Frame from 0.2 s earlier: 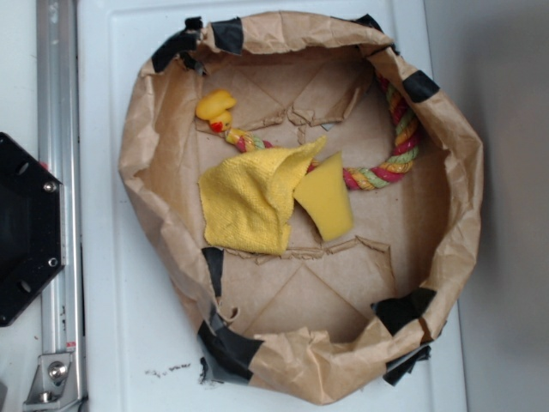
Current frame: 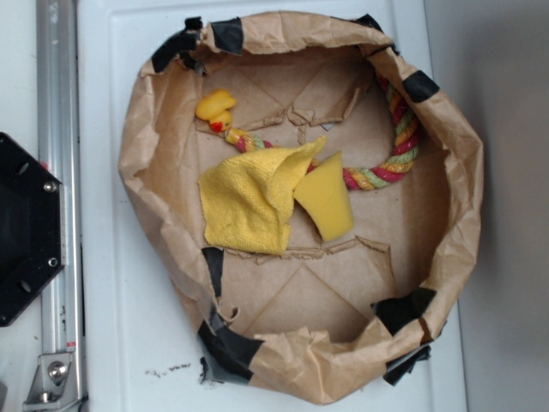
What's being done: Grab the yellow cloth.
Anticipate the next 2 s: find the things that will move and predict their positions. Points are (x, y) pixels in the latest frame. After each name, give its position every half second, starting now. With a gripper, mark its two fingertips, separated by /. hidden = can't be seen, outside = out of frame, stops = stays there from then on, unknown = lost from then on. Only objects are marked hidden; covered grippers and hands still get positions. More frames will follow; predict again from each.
black robot gripper: outside (129, 215)/(56, 189) (305, 183)/(230, 150) (300, 190)/(237, 164) (297, 194)/(242, 172)

